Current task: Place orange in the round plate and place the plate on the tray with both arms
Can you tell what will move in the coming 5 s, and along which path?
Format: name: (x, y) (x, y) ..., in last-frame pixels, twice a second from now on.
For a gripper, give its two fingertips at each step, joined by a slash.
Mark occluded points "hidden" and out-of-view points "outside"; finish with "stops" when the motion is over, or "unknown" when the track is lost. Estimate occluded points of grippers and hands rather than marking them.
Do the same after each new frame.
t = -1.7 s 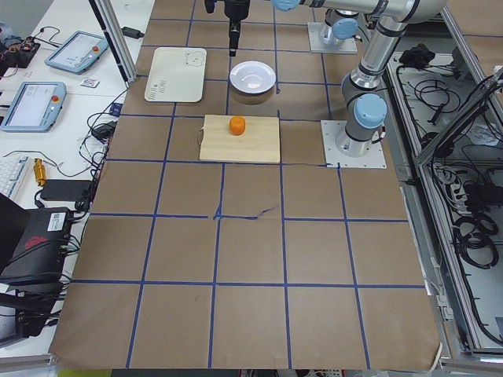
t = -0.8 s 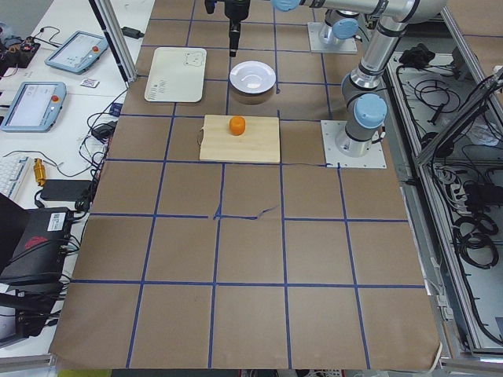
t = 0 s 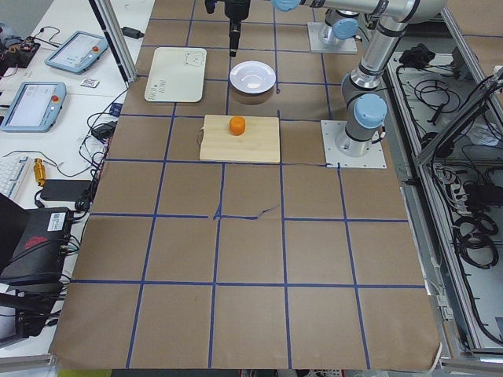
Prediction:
orange: (237, 126) (237, 126) (237, 126) (237, 126) (237, 126) (237, 126) (237, 126) (237, 126) (241, 113) (247, 90) (254, 78)
right gripper: (233, 57)/(233, 49) (233, 57)/(234, 49) (233, 57)/(234, 49) (233, 57)/(234, 49) (233, 61)/(234, 54) (229, 93)/(230, 85) (232, 109)/(233, 100) (235, 125)/(236, 116) (240, 119)/(241, 110) (247, 97)/(248, 88) (254, 84)/(254, 76)

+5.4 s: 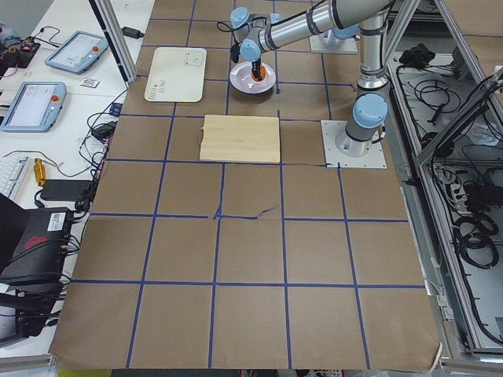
orange: (259, 73) (257, 74) (255, 75) (255, 75) (255, 75) (255, 75) (255, 75) (250, 77) (242, 81) (225, 77) (206, 71)
white round plate: (252, 77) (252, 77) (252, 77) (252, 77) (252, 77) (252, 77) (252, 77) (249, 76) (244, 76) (226, 72) (203, 67)
left gripper: outside outside outside outside outside outside (242, 72)/(240, 64) (240, 71)/(239, 64) (238, 69)/(237, 65) (221, 65)/(221, 62) (200, 60)/(200, 57)
right gripper: (259, 79)/(259, 71) (255, 57)/(254, 50) (251, 37)/(250, 31) (238, 41)/(238, 34) (236, 44)/(237, 37) (239, 46)/(239, 39) (241, 48)/(241, 41) (243, 50)/(243, 43) stops

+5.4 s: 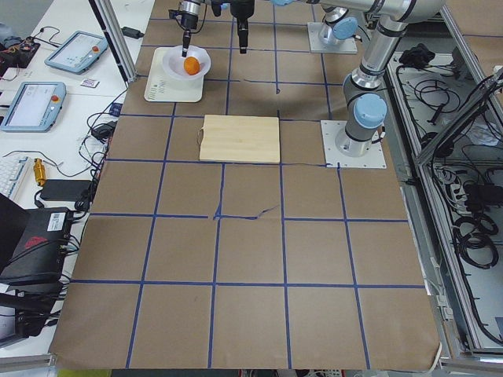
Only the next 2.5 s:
orange: (192, 66) (182, 72) (182, 76) stops
white round plate: (186, 63) (176, 71) stops
left gripper: (184, 57)/(185, 53) (175, 64)/(176, 61) (174, 65)/(175, 58) (178, 48)/(179, 42) (182, 31)/(184, 26) outside

